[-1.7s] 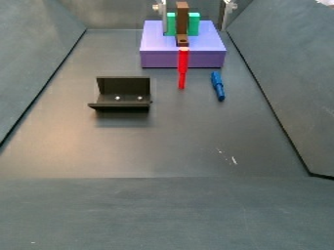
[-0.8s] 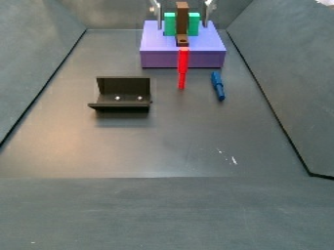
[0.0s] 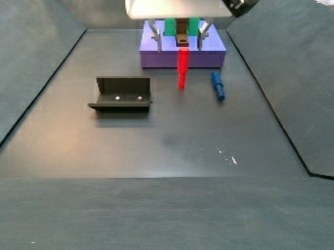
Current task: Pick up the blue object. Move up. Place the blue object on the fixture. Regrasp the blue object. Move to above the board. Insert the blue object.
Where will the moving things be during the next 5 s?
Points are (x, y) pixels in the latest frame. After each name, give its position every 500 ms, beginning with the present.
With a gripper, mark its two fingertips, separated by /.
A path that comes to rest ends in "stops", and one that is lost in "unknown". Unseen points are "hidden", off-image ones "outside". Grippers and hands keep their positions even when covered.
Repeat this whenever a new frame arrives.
gripper: (159, 49)/(196, 49) (162, 54)/(198, 53) (169, 40)/(203, 41) (181, 49)/(214, 52) (191, 57)/(224, 59) (194, 60)/(226, 61) (194, 68)/(226, 69) (195, 71)/(226, 71) (196, 72)/(227, 73) (197, 75)/(228, 75) (197, 77)/(228, 77)

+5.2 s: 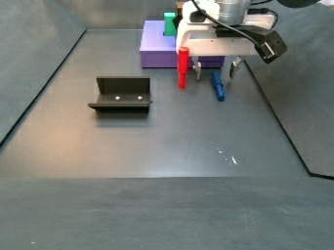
blue peg: (218, 86) (218, 86) (218, 86) (218, 85) (218, 84) (220, 77) (223, 67) (219, 57) (206, 48) (192, 38) (177, 35)
gripper: (198, 77)/(228, 77) (198, 79)/(229, 78) (204, 79)/(224, 79) (206, 78)/(220, 78) (205, 77)/(219, 77) (207, 75)/(220, 75) (210, 58)/(225, 58) (211, 50)/(227, 50) (196, 30)/(214, 31) (180, 25)/(198, 27) (165, 22)/(183, 24)

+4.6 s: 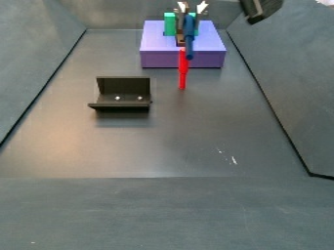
blue peg: (189, 36) (174, 35) (158, 34) (143, 40) (130, 58) (123, 74) (121, 77) (120, 80) stops
gripper: (176, 25)/(194, 26) (161, 22)/(179, 23) (147, 20)/(165, 21) (134, 24)/(152, 26) (122, 44)/(139, 46) (116, 57)/(132, 59) (116, 60)/(132, 63) (112, 66)/(128, 68) (112, 67)/(128, 69) (112, 66)/(128, 68) (100, 60)/(137, 65)

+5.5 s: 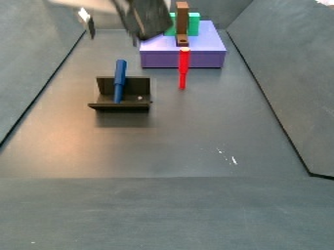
gripper: (92, 36)/(132, 44) (88, 33)/(129, 40) (89, 35)/(131, 40) (92, 34)/(135, 37) (91, 26)/(134, 30) (90, 32)/(133, 39) (88, 43)/(129, 52) (89, 54)/(128, 62) (94, 60)/(132, 67) (97, 64)/(134, 70) (98, 67)/(135, 73)

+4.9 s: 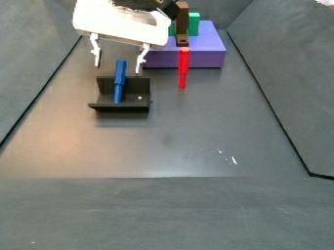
blue peg: (120, 81) (115, 80) (116, 79) (115, 78) (111, 69) (97, 15) hidden hidden hidden hidden hidden
gripper: (98, 67)/(134, 73) (108, 69)/(125, 72) (109, 68)/(126, 71) (108, 65)/(125, 69) (106, 63)/(122, 67) outside/(112, 4) outside outside outside outside outside

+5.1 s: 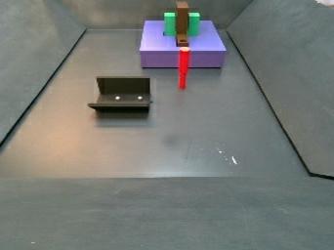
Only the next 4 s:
blue peg: hidden hidden hidden (181, 2) (181, 4) (181, 6) (179, 9) (179, 12) (179, 13)
gripper: outside outside outside outside outside outside outside (171, 4)/(182, 4) (171, 4)/(183, 4)

